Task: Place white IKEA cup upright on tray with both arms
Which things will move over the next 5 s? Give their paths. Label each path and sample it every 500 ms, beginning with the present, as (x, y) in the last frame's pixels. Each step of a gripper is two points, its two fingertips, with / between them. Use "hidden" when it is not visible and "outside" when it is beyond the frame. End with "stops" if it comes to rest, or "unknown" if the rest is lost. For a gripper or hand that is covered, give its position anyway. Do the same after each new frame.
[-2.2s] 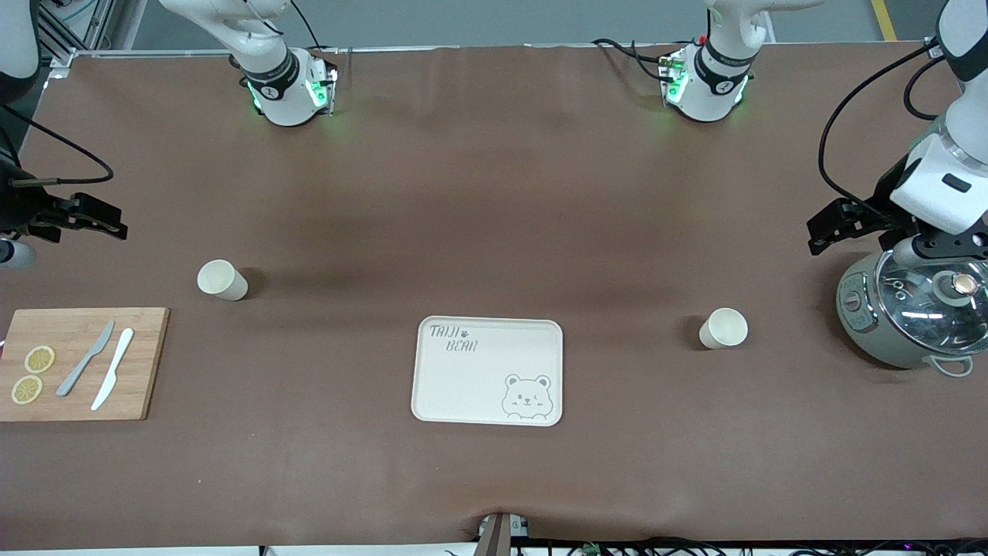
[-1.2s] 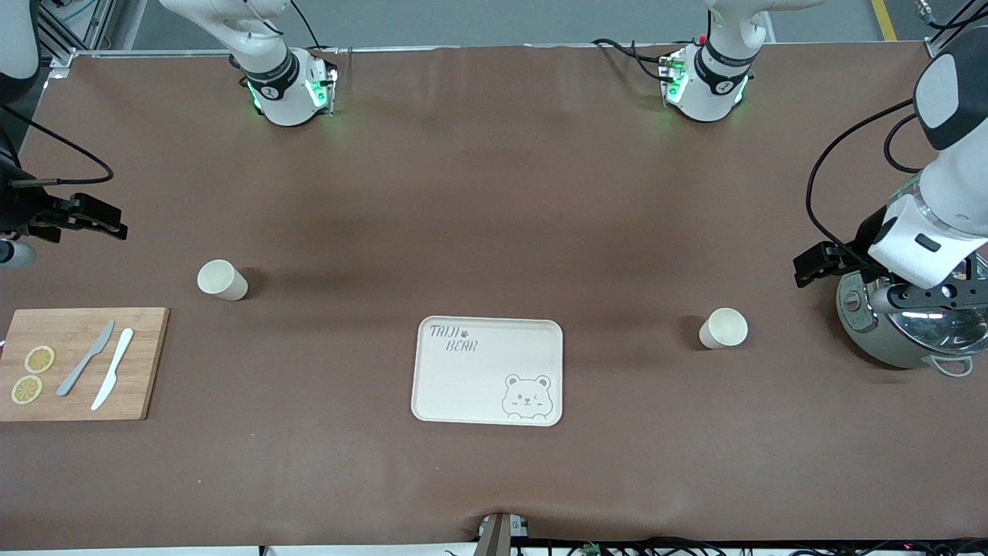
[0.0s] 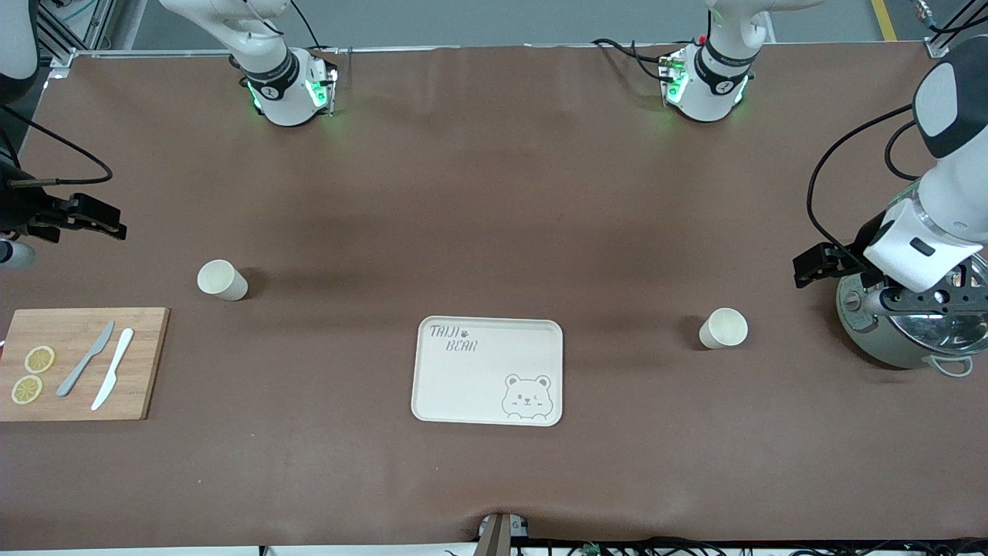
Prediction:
white cup: (722, 329) (722, 329) (722, 329) (722, 329) (722, 329) (722, 328) (721, 328) (718, 332) (703, 339) (653, 344) (580, 339)
robot's left gripper: (799, 282)/(860, 282) (799, 283)/(859, 283) (791, 284)/(851, 285) (748, 314)/(799, 316) (740, 320)/(781, 320) (727, 330)/(753, 330) (727, 330)/(742, 330) (730, 331)/(731, 331) (729, 341)/(731, 341) (671, 346)/(672, 346) (591, 336)/(593, 336)
robot's right gripper: (61, 237)/(122, 234) (60, 237)/(122, 234) (61, 237)/(123, 234) (67, 242)/(127, 239) (66, 242)/(127, 239) (66, 242)/(126, 239) (66, 242)/(126, 239) (67, 246)/(128, 243) (73, 258)/(133, 255) (77, 268)/(136, 265) (107, 285)/(159, 283)

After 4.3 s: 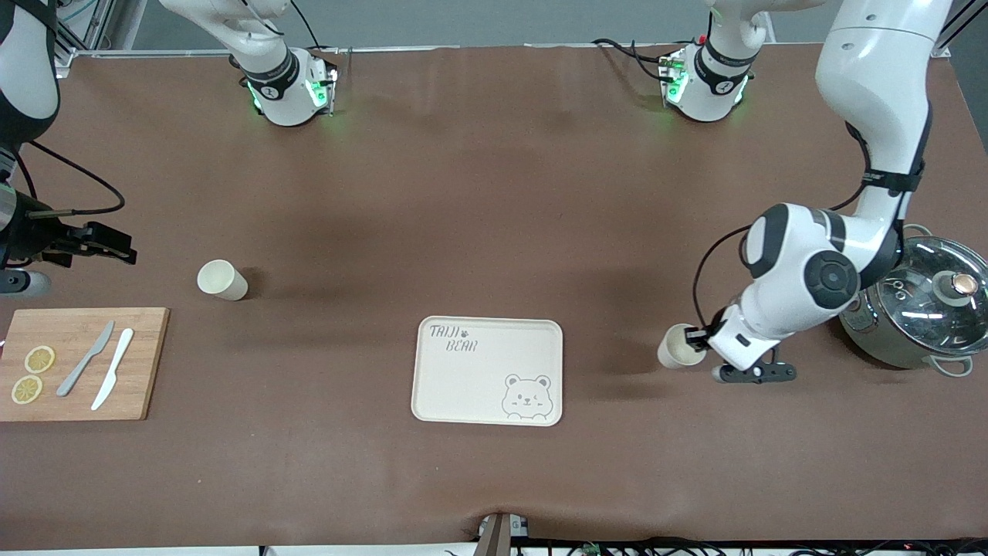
white cup: (679, 346) (606, 341) (559, 339) (546, 339) (536, 340) stops
white cup: (222, 280) (222, 280) (222, 280) (222, 280) (223, 279) (224, 278) (237, 280) (301, 301) (365, 321) (402, 329) (436, 336)
robot's left gripper: (698, 347)/(700, 347) (619, 340)/(621, 339) (560, 333)/(562, 333) (546, 338)/(553, 336) (550, 350)/(588, 342) (654, 354)/(706, 342) (733, 335)/(791, 326) (786, 292)/(848, 287) (796, 247)/(858, 246) (808, 209)/(871, 210) (833, 199)/(897, 197)
robot's right gripper: (72, 261)/(132, 259) (98, 283)/(153, 281) (115, 275)/(164, 276) (155, 274)/(197, 276) (185, 273)/(207, 275) (204, 273)/(206, 273) (206, 277)/(208, 277) (265, 300)/(266, 300) (346, 313)/(348, 313) (410, 324)/(412, 325) (439, 326)/(440, 327)

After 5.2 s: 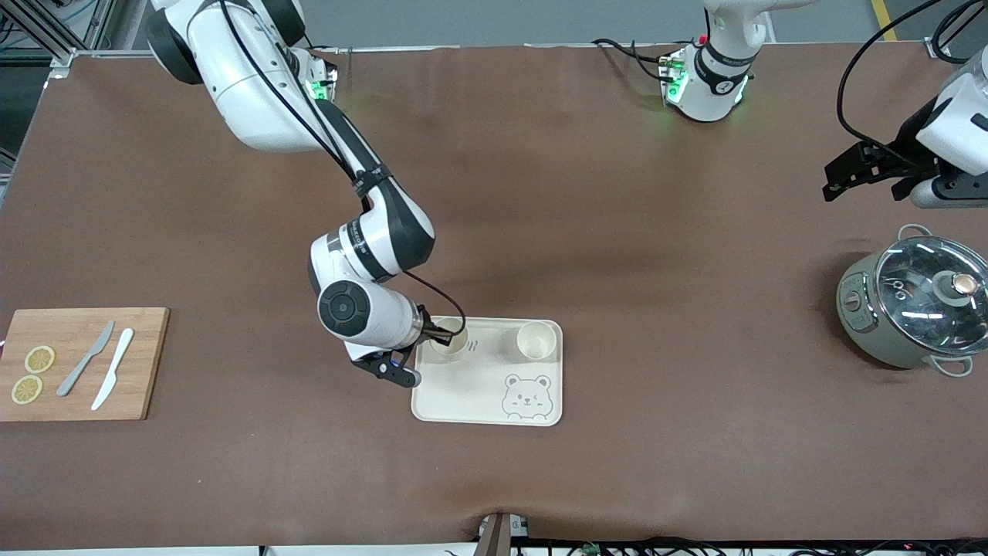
robot's right gripper: (434, 331)/(435, 332) (426, 338)/(428, 338) (418, 336)/(437, 343) (375, 315)/(417, 332) (308, 287)/(356, 305) (221, 266)/(273, 272) (133, 257)/(190, 249) (78, 210)/(142, 202) (76, 210)/(141, 202) (70, 204)/(135, 196) (66, 203)/(131, 196)

